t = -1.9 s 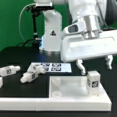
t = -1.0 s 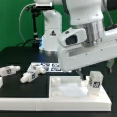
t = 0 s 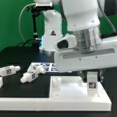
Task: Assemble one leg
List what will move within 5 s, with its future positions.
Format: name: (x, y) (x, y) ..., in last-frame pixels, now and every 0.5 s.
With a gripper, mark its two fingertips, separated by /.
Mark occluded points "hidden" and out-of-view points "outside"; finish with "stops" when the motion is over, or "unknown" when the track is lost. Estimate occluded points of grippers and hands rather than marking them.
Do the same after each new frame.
gripper: (88, 82)/(98, 81) (89, 80)/(97, 82) (94, 79)/(100, 83) (87, 77)/(104, 80) (87, 77)/(105, 80) (87, 78)/(108, 78) (85, 80)/(107, 79) (82, 84)/(103, 81) (88, 83)/(97, 83) (92, 81)/(96, 84) (86, 80)/(101, 83)

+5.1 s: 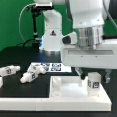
gripper: (85, 80)/(102, 82) (83, 81)/(104, 80) (88, 81)/(100, 79) (89, 80)/(98, 81) (91, 79)/(97, 82) (84, 80)/(104, 81) (84, 82)/(103, 79) (89, 81)/(100, 81) (90, 80)/(98, 82) (91, 80)/(97, 83) (83, 79)/(102, 81)

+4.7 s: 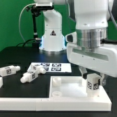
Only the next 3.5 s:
gripper: (89, 80)/(98, 83) (83, 80)/(104, 81) (84, 83)/(103, 80) (89, 82)/(98, 81) (89, 81)/(98, 82) (90, 80)/(97, 83) (94, 80)/(94, 84) (95, 80)/(94, 84)

